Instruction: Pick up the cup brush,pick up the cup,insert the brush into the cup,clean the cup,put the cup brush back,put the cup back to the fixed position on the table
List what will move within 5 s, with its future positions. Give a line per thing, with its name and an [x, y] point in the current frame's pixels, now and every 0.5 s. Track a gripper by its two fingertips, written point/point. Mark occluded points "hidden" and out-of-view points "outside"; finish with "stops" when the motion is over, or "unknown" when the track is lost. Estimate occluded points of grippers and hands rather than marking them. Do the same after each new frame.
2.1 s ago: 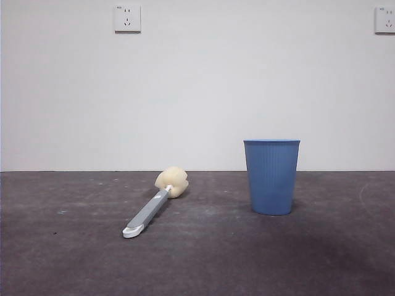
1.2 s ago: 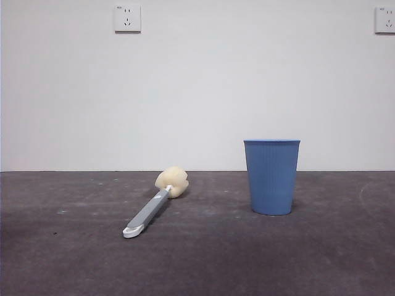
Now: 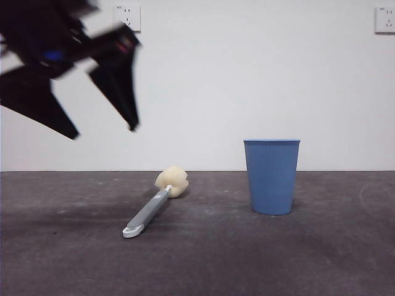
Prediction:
cup brush with sponge head: [157, 200] [157, 200] [157, 200] [160, 182] [150, 116] [116, 45] [102, 43] [99, 46] [101, 46] [101, 56] [114, 90]
blue ribbed plastic cup: [272, 176] [272, 176] [272, 176] [272, 176] [272, 176] [272, 176] [272, 176] [272, 176] [279, 170] [303, 145] [320, 125]
left gripper: [76, 136]/[134, 128] [118, 189]/[177, 192] [119, 214]/[165, 221] [132, 199]/[151, 205] [116, 129]/[129, 134] [71, 57]/[83, 59] [55, 55]/[65, 56] [50, 57]/[61, 58] [50, 57]/[60, 59] [34, 64]/[40, 66] [17, 93]/[23, 96]
right gripper: outside outside outside outside outside [281, 120]/[335, 144] [254, 165]/[305, 175] [247, 167]/[290, 173] [256, 166]/[293, 169] [280, 148]/[319, 141] [311, 149]/[324, 127]

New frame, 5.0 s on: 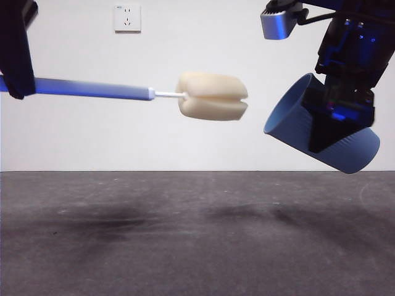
cup brush with sponge head: [114, 92] [146, 100] [166, 116] [174, 133] [201, 139] [149, 120] [160, 121] [146, 120] [79, 78] [122, 140] [139, 198]
blue ribbed plastic cup: [321, 125] [331, 128] [319, 134] [300, 143] [287, 139] [302, 140] [295, 140] [291, 137] [300, 110] [283, 29] [282, 29]
left gripper: [17, 94]/[22, 97] [51, 107]/[57, 109] [77, 124]/[83, 127] [92, 141]/[97, 145] [131, 142]/[137, 145] [47, 114]/[54, 118] [70, 119]/[76, 122] [72, 126]/[78, 129] outside [91, 151]/[106, 157] [115, 213]/[134, 219]
right gripper: [312, 149]/[324, 126] [332, 158]/[332, 126] [327, 167]/[317, 128] [315, 178]/[297, 132] [304, 176]/[285, 130] [316, 176]/[297, 131] [308, 176]/[292, 131] [300, 173]/[289, 131] [291, 132]/[306, 108] [255, 21]/[304, 25] [252, 17]/[303, 27]

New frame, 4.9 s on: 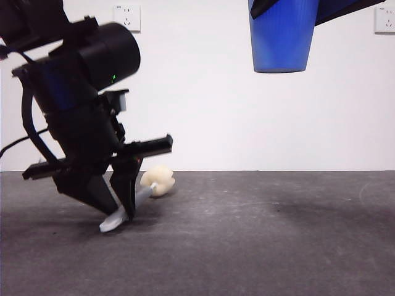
blue ribbed plastic cup: [283, 28] [275, 38] [261, 108] [264, 170] [272, 175] [279, 176] stops
left gripper: [115, 213]/[131, 220] [115, 217]/[149, 218] [90, 172]/[143, 161] [56, 84]/[107, 65] [46, 78]/[96, 61] [45, 78]/[96, 61] [46, 83]/[92, 65] [55, 85]/[81, 72] [62, 80]/[69, 79] outside outside
right gripper: [253, 16]/[304, 26] [246, 26]/[297, 37] [237, 109]/[281, 112] [242, 169]/[282, 169] [250, 171]/[292, 170] [254, 157]/[303, 159] [310, 68]/[370, 94] [342, 42]/[381, 82] [364, 64]/[369, 68] stops

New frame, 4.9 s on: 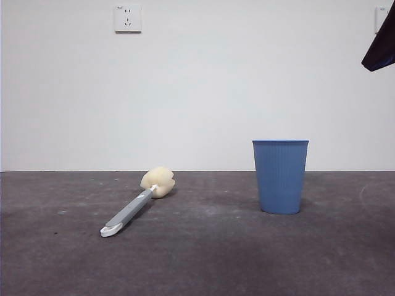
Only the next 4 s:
right gripper: [364, 64]/[369, 68] [364, 64]/[369, 68] [364, 64]/[369, 68] [364, 64]/[369, 68] [365, 52]/[370, 57] outside outside outside outside

